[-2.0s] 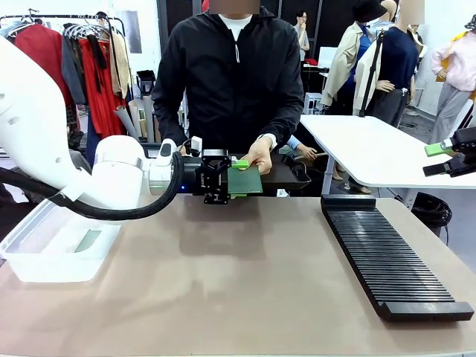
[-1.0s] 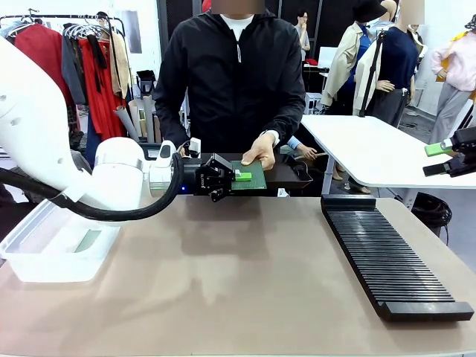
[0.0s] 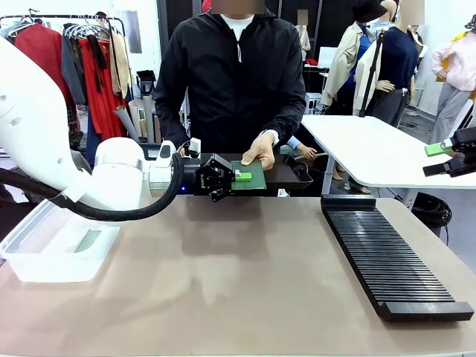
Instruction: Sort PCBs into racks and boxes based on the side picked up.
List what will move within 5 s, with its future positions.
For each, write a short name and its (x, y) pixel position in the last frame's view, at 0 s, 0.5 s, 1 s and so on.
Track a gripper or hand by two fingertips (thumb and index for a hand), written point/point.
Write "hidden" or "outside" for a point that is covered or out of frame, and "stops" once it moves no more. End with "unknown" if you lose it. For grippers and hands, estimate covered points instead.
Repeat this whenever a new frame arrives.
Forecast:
green circuit board: (248, 175) (248, 175) (248, 175) (248, 175) (246, 174) (236, 171) (186, 165) (128, 161) (82, 169) (72, 190) (76, 207)
hand on the right: (243, 163)/(255, 167) (243, 162)/(256, 167) (267, 162)/(274, 170) (292, 163)/(292, 173) (303, 161)/(302, 174) stops
robot's left gripper: (251, 179)/(251, 180) (251, 179)/(251, 180) (251, 179)/(251, 180) (251, 179)/(251, 180) (251, 179)/(251, 180) (241, 174)/(241, 175) (186, 170)/(186, 171) (129, 167)/(128, 168) (84, 173)/(83, 173) (73, 195)/(72, 195) (78, 215)/(77, 215)

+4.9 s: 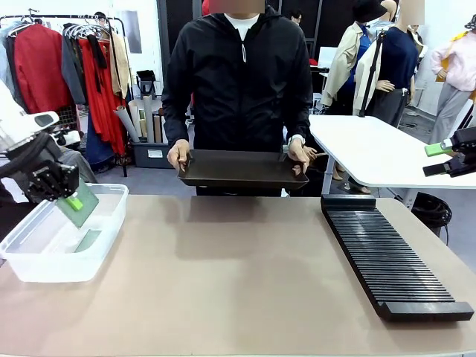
green circuit board: (76, 202) (77, 227) (79, 232) (81, 237) (83, 240) stops
robot's left gripper: (78, 209)/(77, 210) (78, 234)/(77, 234) (81, 244)/(80, 244) (86, 235)/(77, 238) (93, 217)/(71, 223) (96, 203)/(67, 210) (96, 205)/(67, 212) (96, 205)/(67, 212) (124, 169)/(101, 184) (116, 140)/(104, 163) (82, 133)/(77, 158)

